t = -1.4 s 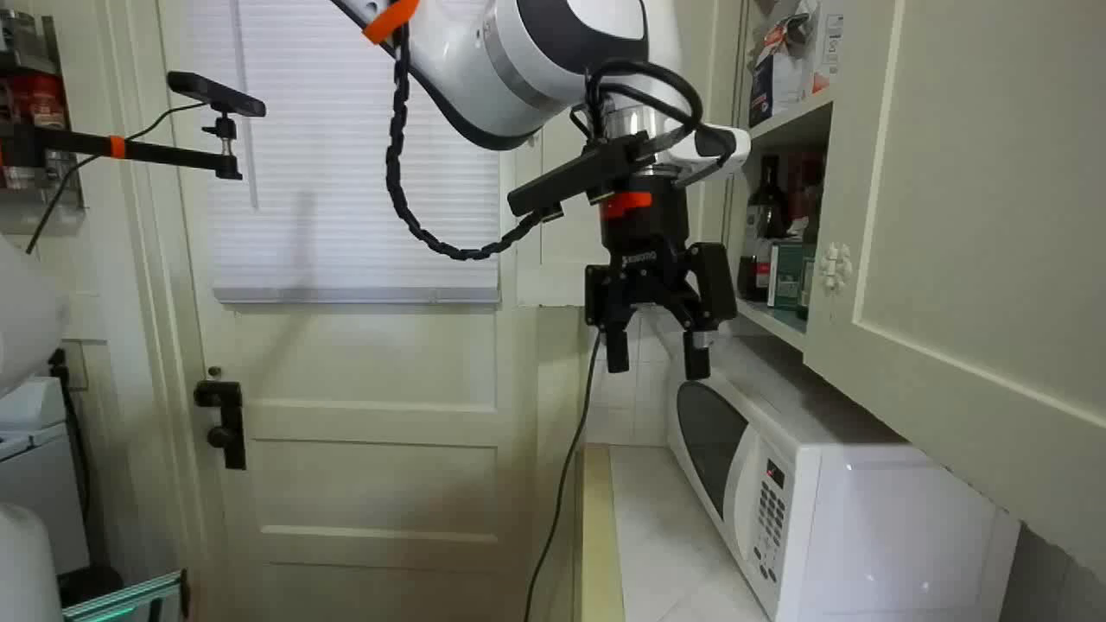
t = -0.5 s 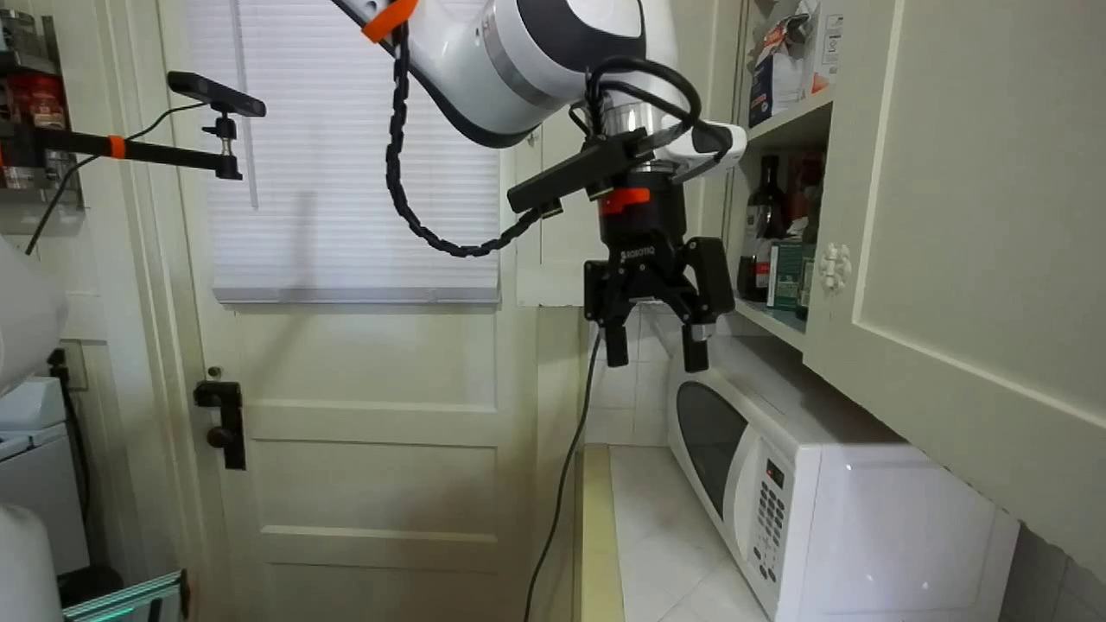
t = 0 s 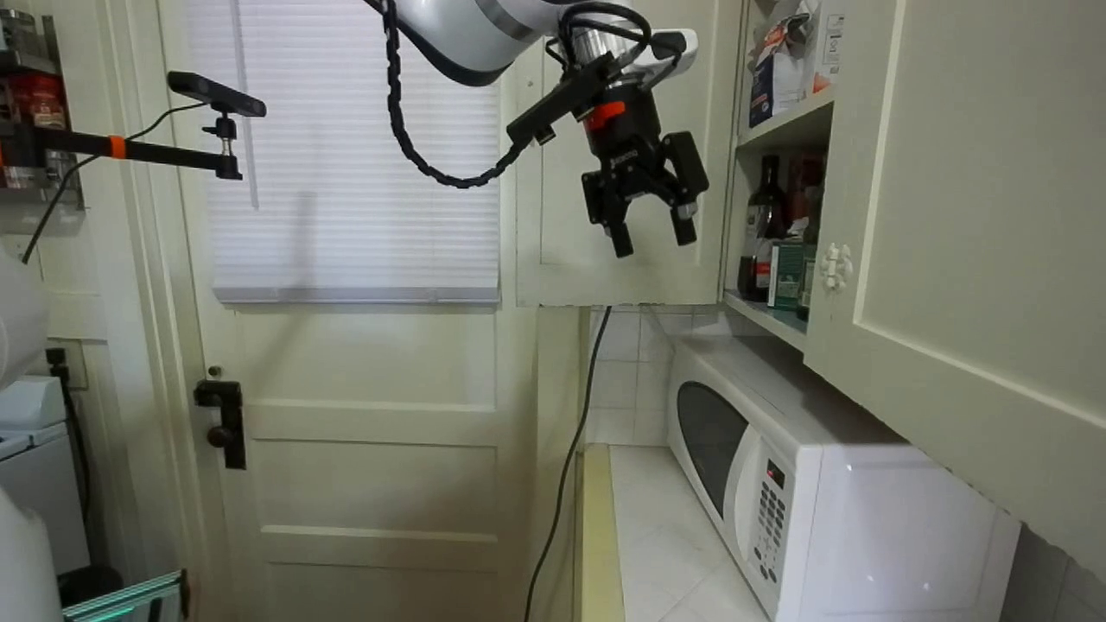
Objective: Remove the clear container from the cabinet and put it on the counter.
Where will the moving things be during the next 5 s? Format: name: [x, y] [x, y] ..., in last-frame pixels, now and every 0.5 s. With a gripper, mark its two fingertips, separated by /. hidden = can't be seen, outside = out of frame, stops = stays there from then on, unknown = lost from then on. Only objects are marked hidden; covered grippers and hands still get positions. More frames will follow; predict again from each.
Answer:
gripper: [689, 242]/[630, 255] [704, 192]/[658, 198] [705, 186]/[660, 192] [684, 170]/[642, 170] [707, 178]/[668, 174] [718, 179]/[680, 175] [738, 172]/[699, 173] [744, 195]/[709, 196] [759, 207]/[726, 209] [763, 208]/[731, 209] [772, 208]/[742, 205]

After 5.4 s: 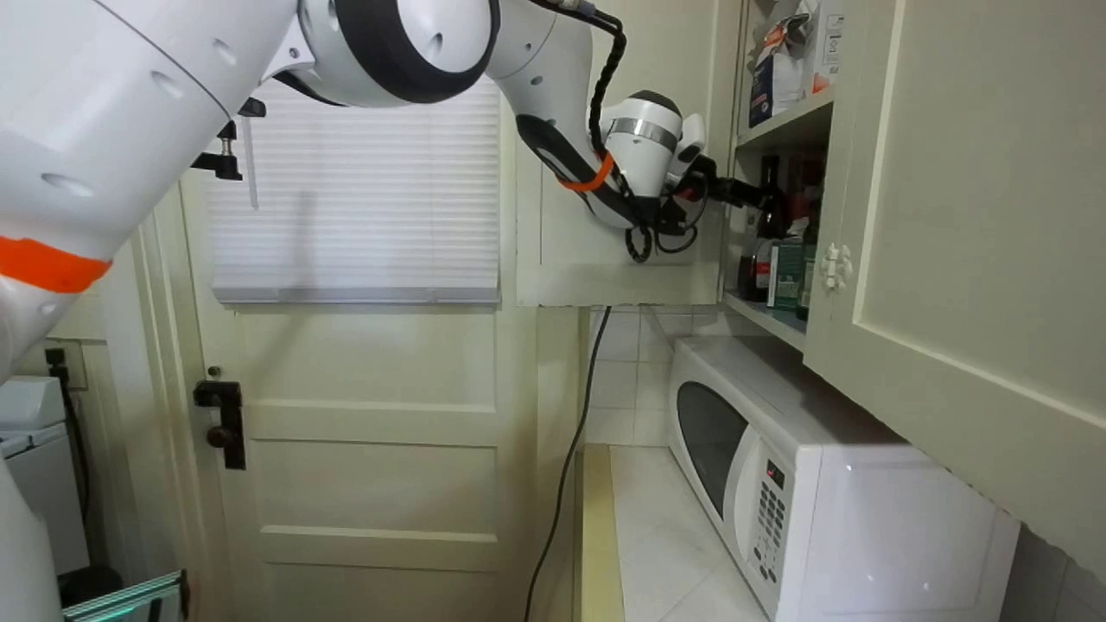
clear syrup bottle with black cap: [757, 256] [757, 256] [749, 254] [740, 252] [731, 251] [705, 265] [679, 279] [656, 294] [676, 321] [674, 327] [622, 365]
gripper: [776, 204]/[747, 200] [786, 198]/[757, 197] [784, 201]/[769, 200] [782, 201]/[767, 200] [755, 198]/[741, 196] [737, 199]/[724, 196] [722, 213]/[706, 208] [687, 246]/[667, 240] [713, 273]/[690, 267] [707, 274]/[683, 269] [656, 314]/[630, 305]

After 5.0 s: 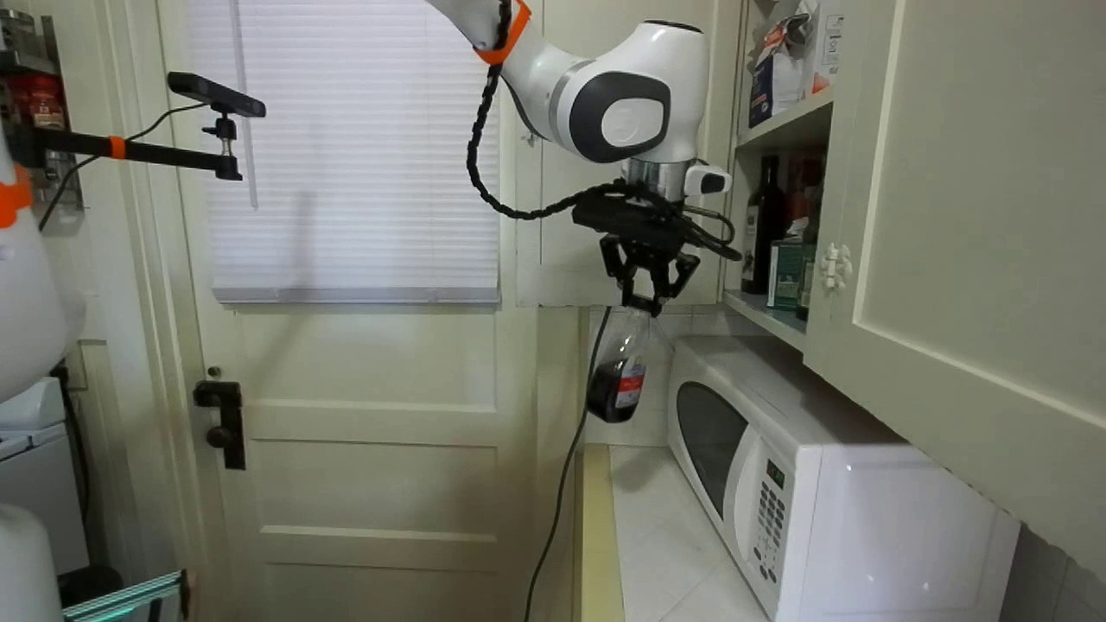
clear syrup bottle with black cap: [622, 365] [635, 399] [647, 434] [654, 476] [662, 517] [667, 546] [698, 577] [729, 606] [760, 620] [784, 620] [791, 620]
gripper: [656, 314]/[630, 305] [675, 366]/[643, 357] [683, 369]/[651, 361] [696, 423]/[660, 416] [699, 467]/[660, 457] [697, 471]/[658, 461] [724, 509]/[684, 497] [759, 539]/[717, 522] [795, 581]/[753, 557] [825, 596]/[779, 565] [847, 591]/[764, 530]

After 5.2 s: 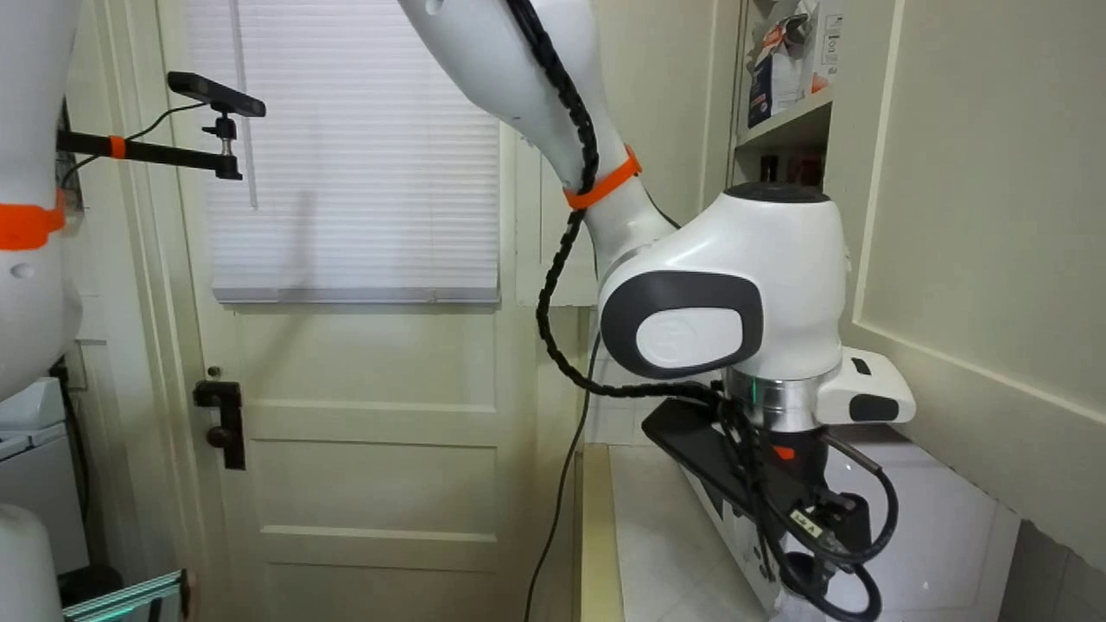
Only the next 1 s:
gripper: [818, 574]/[742, 514] [754, 555]/[693, 494] [717, 473]/[661, 424]

